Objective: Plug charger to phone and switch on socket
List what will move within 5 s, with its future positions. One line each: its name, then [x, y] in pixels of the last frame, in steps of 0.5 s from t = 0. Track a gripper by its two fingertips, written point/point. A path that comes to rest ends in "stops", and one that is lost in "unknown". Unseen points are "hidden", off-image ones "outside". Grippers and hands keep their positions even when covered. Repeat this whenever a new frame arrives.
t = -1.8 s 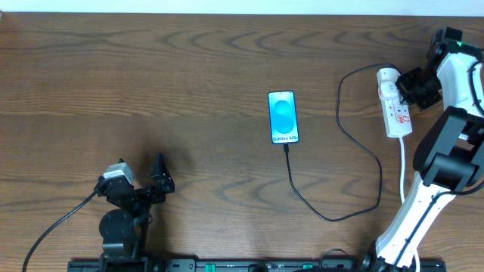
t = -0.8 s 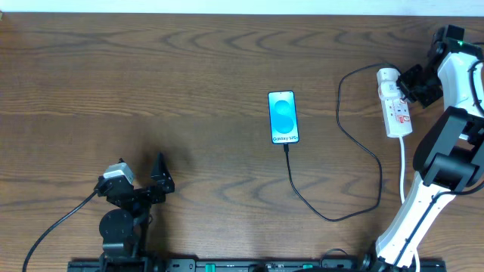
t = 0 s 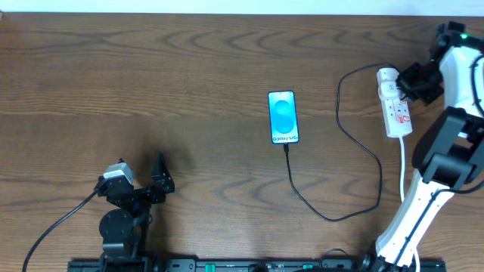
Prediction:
robot's right gripper: [407, 98]/[407, 98] [420, 98]/[420, 98] [413, 99]/[413, 99] [405, 99]/[405, 99] [392, 106]/[392, 106] [469, 84]/[469, 84] [473, 55]/[475, 57] [419, 81]/[474, 83] [407, 117]/[459, 118] [378, 128]/[431, 109] [348, 143]/[397, 120]

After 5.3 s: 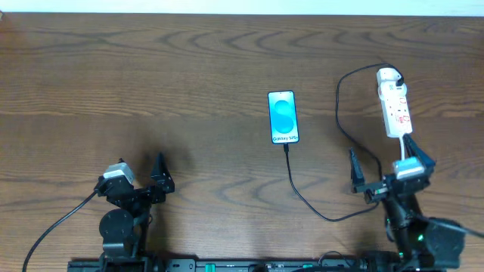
robot's left gripper: [125, 163]/[160, 155] [125, 163]/[160, 155] [125, 163]/[160, 155] [125, 163]/[160, 155] [125, 163]/[160, 155] [127, 162]/[163, 155] [129, 158]/[170, 160] stops
robot's right gripper: [353, 149]/[403, 136] [353, 152]/[397, 148] [354, 155]/[397, 154] stops

